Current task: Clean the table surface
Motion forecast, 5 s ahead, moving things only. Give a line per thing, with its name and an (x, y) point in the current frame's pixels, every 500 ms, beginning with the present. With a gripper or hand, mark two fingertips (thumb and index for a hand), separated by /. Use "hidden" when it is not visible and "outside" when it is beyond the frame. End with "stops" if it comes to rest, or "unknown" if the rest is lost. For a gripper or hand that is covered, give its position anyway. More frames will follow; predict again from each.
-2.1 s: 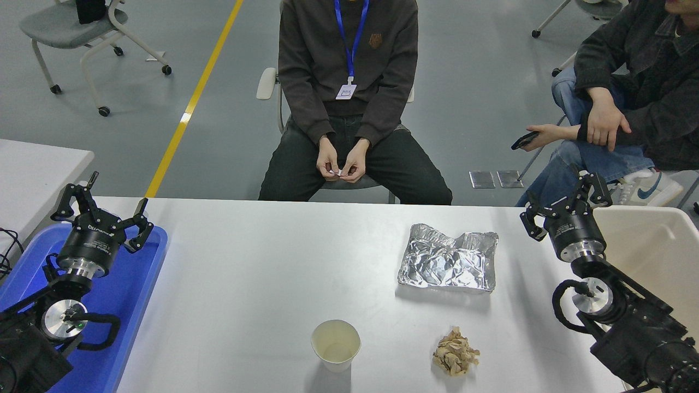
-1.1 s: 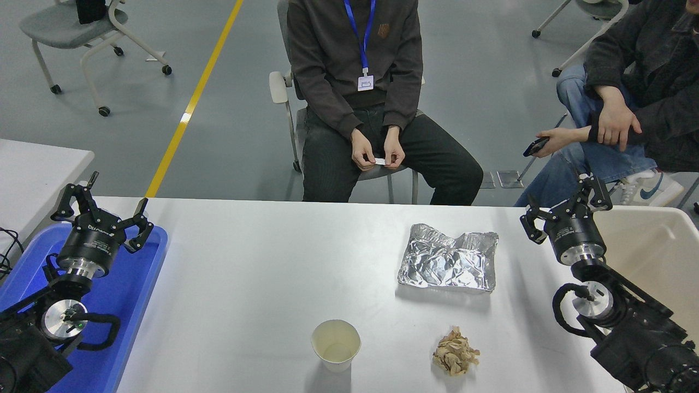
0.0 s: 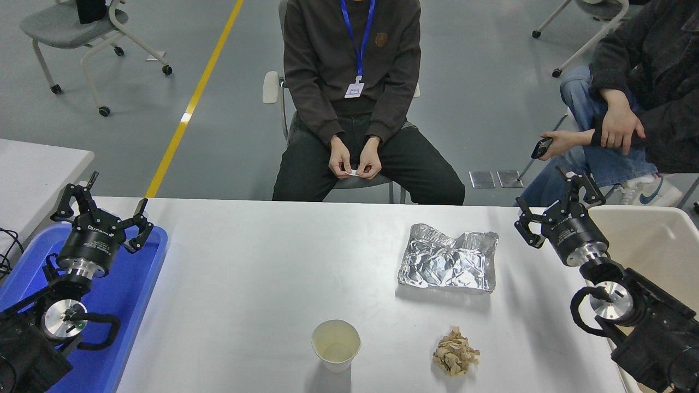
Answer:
left hand of person with lanyard: (349, 170)/(346, 176) (319, 178)/(316, 183) (319, 176)/(316, 182) (323, 174)/(322, 180) (336, 168)/(334, 174) (359, 155)/(356, 162) (368, 148)/(366, 155) (362, 156)/(359, 162) (345, 168)/(342, 174) (334, 174)/(331, 179) (337, 173)/(333, 178)
right hand of person with lanyard: (359, 170)/(362, 176) (330, 179)/(332, 184) (328, 177)/(330, 183) (333, 175)/(334, 181) (348, 168)/(348, 175) (368, 155)/(370, 161) (376, 148)/(378, 154) (369, 156)/(372, 161) (352, 168)/(354, 174) (340, 174)/(343, 180) (342, 173)/(345, 178)
right hand of person in jeans: (644, 136)/(626, 153) (591, 37)/(604, 49) (618, 116)/(602, 132) (659, 120)/(640, 145) stops
robot's right gripper: (557, 166)/(521, 196) (508, 157)/(490, 197) (454, 183)/(453, 223) (408, 221)/(423, 251) (379, 252)/(404, 270) (371, 273)/(406, 275) (356, 318)/(399, 318) (319, 328)/(364, 324) (314, 335)/(358, 333) (324, 344)/(361, 343) (341, 352)/(351, 351)

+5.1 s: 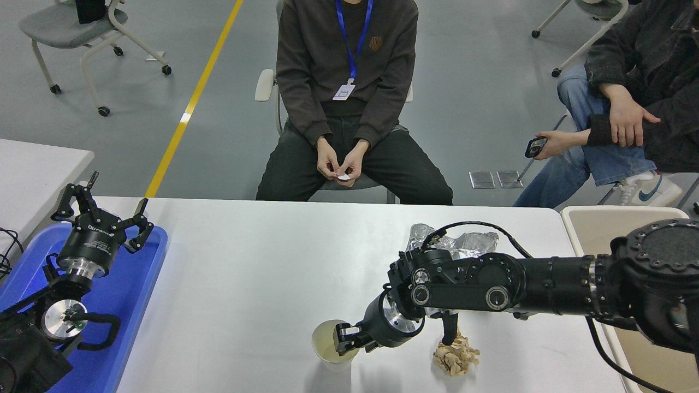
white paper cup: (335, 345) (337, 342) (348, 301) (378, 257) (436, 215) (516, 211) (595, 204) (656, 207) (684, 236) (691, 270) (685, 291)
left hand of person with lanyard: (337, 172)/(334, 178) (353, 164)/(351, 171) (362, 154)/(361, 161) (363, 157)/(361, 163) (359, 163)/(357, 171) (357, 167)/(354, 173) (358, 165)/(355, 173) (363, 165)/(359, 172) (365, 165)/(361, 172) (381, 163)/(377, 171) (387, 162)/(384, 170)
right hand of person with lanyard: (343, 172)/(345, 178) (356, 163)/(359, 169) (367, 154)/(367, 161) (367, 157)/(368, 163) (364, 164)/(365, 171) (361, 168)/(362, 173) (361, 167)/(363, 173) (366, 166)/(368, 172) (370, 165)/(371, 172) (387, 163)/(388, 170) (393, 162)/(395, 169)
robot's right gripper: (345, 353)/(349, 352) (346, 345)/(346, 345) (357, 304)/(357, 304) (387, 254)/(387, 254) (445, 215)/(445, 215) (530, 216)/(530, 216) (610, 212)/(610, 212) (675, 216)/(675, 216) outside outside outside

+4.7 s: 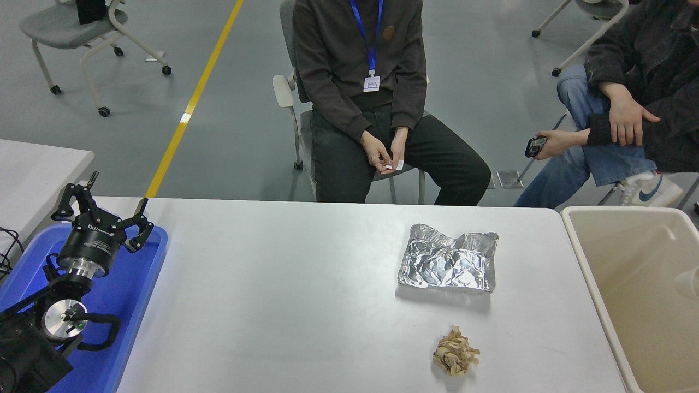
white paper cup: (692, 284) (680, 296) (676, 295) hidden hidden hidden hidden hidden hidden hidden hidden
left hand of person with lanyard: (390, 163)/(386, 170) (386, 162)/(382, 170) (369, 163)/(366, 170) (366, 159)/(364, 167) (359, 156)/(357, 164) (353, 154)/(350, 162) (368, 157)/(365, 164) (384, 163)/(381, 169) (381, 162)/(378, 169) (378, 162)/(375, 169) (368, 160)/(365, 167)
right hand of person with lanyard: (395, 163)/(396, 169) (392, 162)/(393, 168) (375, 163)/(376, 169) (371, 159)/(372, 167) (364, 156)/(365, 164) (357, 154)/(358, 161) (371, 156)/(372, 163) (388, 163)/(388, 169) (384, 162)/(384, 169) (381, 162)/(382, 168) (371, 159)/(373, 166)
left hand of person in jeans: (538, 134)/(532, 151) (538, 134)/(532, 151) (538, 134)/(532, 151) (538, 134)/(532, 151) (540, 131)/(532, 148) (567, 108)/(556, 123) (618, 58)/(612, 68) (580, 70)/(567, 86) (582, 61)/(568, 79) stops
right hand of person in jeans: (659, 120)/(640, 145) (659, 120)/(640, 145) (659, 120)/(640, 145) (659, 120)/(640, 145) (650, 117)/(633, 137) (655, 72)/(642, 81) (695, 50)/(688, 64) (698, 109)/(680, 129) (698, 115)/(678, 134) stops
robot's right gripper: outside (691, 306)/(691, 306) (672, 288)/outside (682, 279)/outside (684, 264)/outside (698, 248)/outside outside (668, 188)/(640, 226) (613, 167)/(572, 198) (589, 158)/(546, 185) (602, 165)/(561, 193)

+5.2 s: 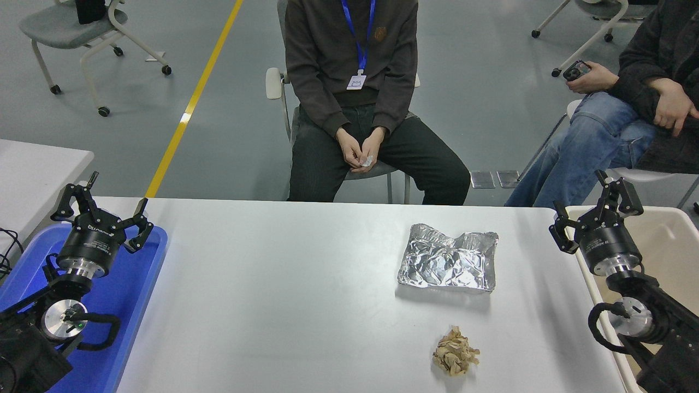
aluminum foil tray: (448, 260) (448, 260) (448, 260) (448, 260) (448, 260) (448, 260) (448, 260) (451, 260) (458, 262) (462, 257) (490, 220)
robot's right gripper: (599, 170)/(559, 197) (548, 160)/(529, 198) (490, 189)/(506, 221) (466, 225)/(499, 241) (477, 253)/(516, 259) (462, 248)/(500, 256) (463, 256)/(500, 264) (477, 262)/(493, 265) (490, 268)/(490, 268) (495, 255)/(495, 255) (527, 218)/(527, 218)

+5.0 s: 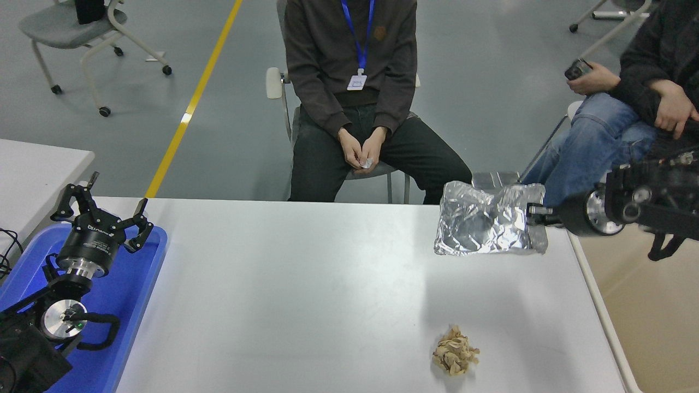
aluminum foil tray: (490, 219) (524, 199) (559, 193) (618, 202) (670, 220) (692, 245) (690, 264) (681, 276) (675, 283) (666, 290) hidden
left hand of person with lanyard: (362, 159)/(359, 167) (362, 159)/(359, 167) (363, 159)/(361, 167) (371, 154)/(369, 162) (382, 148)/(379, 155) (380, 149)/(378, 156) (374, 156)/(371, 163) (370, 164)/(367, 172) (370, 163)/(367, 170) (373, 150)/(371, 157) (384, 143)/(382, 150)
right hand of person with lanyard: (364, 158)/(366, 166) (364, 158)/(366, 166) (366, 158)/(368, 165) (375, 153)/(376, 161) (385, 148)/(385, 155) (385, 149)/(386, 156) (379, 156)/(380, 163) (374, 164)/(376, 171) (376, 163)/(375, 171) (386, 152)/(386, 159) (389, 144)/(389, 151)
robot's right gripper: (528, 217)/(528, 217) (562, 198)/(562, 198) (585, 192)/(585, 192) (661, 211)/(661, 211) outside outside outside outside outside outside outside

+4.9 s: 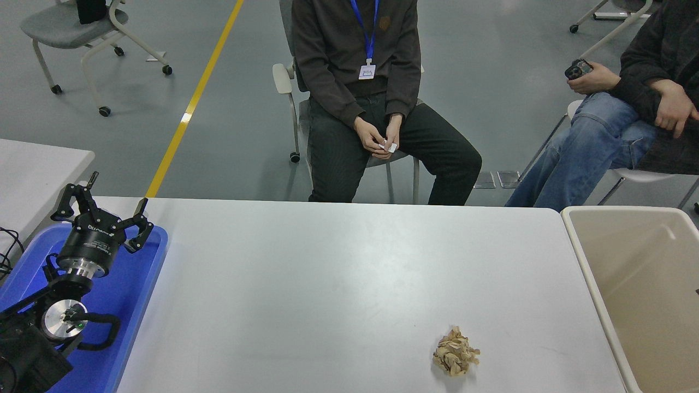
left hand of person with lanyard: (386, 143)/(383, 150) (379, 145)/(376, 152) (366, 153)/(364, 160) stops
right hand of person with lanyard: (390, 143)/(390, 151) (386, 146)/(385, 154) (375, 154)/(376, 161) (378, 154)/(379, 162) (377, 154)/(379, 162) stops
robot's right gripper: outside outside outside outside (660, 206)/(635, 244) (632, 175)/(589, 205) (601, 167)/(557, 194) (588, 165)/(545, 191) (586, 162)/(548, 192) (577, 153)/(541, 184) (543, 167)/(523, 206)

